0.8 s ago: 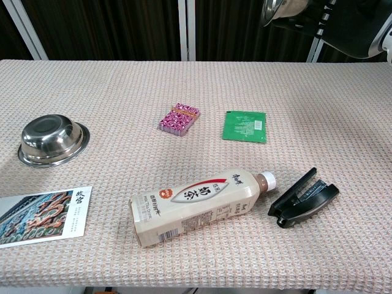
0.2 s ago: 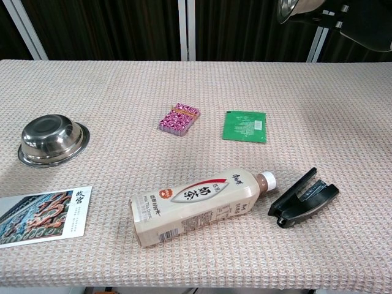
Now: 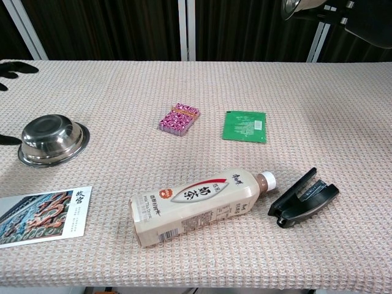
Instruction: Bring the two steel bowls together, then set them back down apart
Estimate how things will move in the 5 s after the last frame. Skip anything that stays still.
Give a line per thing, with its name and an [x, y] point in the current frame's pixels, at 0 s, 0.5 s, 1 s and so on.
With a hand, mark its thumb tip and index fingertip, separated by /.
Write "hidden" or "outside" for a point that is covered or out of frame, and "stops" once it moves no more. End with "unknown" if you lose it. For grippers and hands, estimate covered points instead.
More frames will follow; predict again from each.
steel bowl: [53, 140] [53, 140] [52, 141] [53, 88] [83, 21] [116, 1] [127, 1] [120, 1] [122, 1] [129, 1] [75, 7]
steel bowl: [303, 1] [301, 1] [305, 2] [298, 14] [247, 17] [194, 8] [173, 1] [172, 1] [167, 1] [158, 1] [219, 12]
left robot hand: [21, 142]/[39, 70] [43, 153]/[66, 93] [50, 157]/[71, 112] [54, 100]/[61, 60] outside outside outside outside outside outside [42, 5]/[29, 0]
right robot hand: [314, 0]/[308, 0] [312, 0]/[306, 0] [315, 0]/[310, 0] [307, 1]/[303, 4] [263, 1]/[254, 2] [209, 0]/[200, 0] [181, 0]/[175, 0] [179, 0]/[173, 0] [174, 0]/[168, 0] [165, 0]/[159, 0] [216, 8]/[220, 4]

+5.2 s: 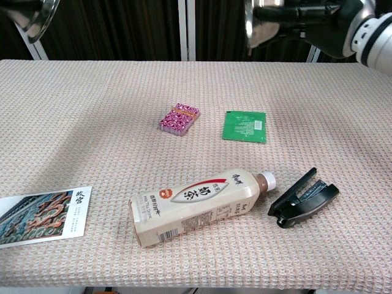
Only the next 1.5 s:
steel bowl: [36, 12] [7, 82] [20, 104] [34, 128]
steel bowl: [263, 20] [342, 83] [378, 126] [363, 149]
left robot hand: [42, 5]/[29, 0] [2, 100]/[7, 58] [9, 115]/[23, 66] outside
right robot hand: [254, 13]/[265, 7] [349, 104]/[337, 52] [391, 136]/[377, 94] outside

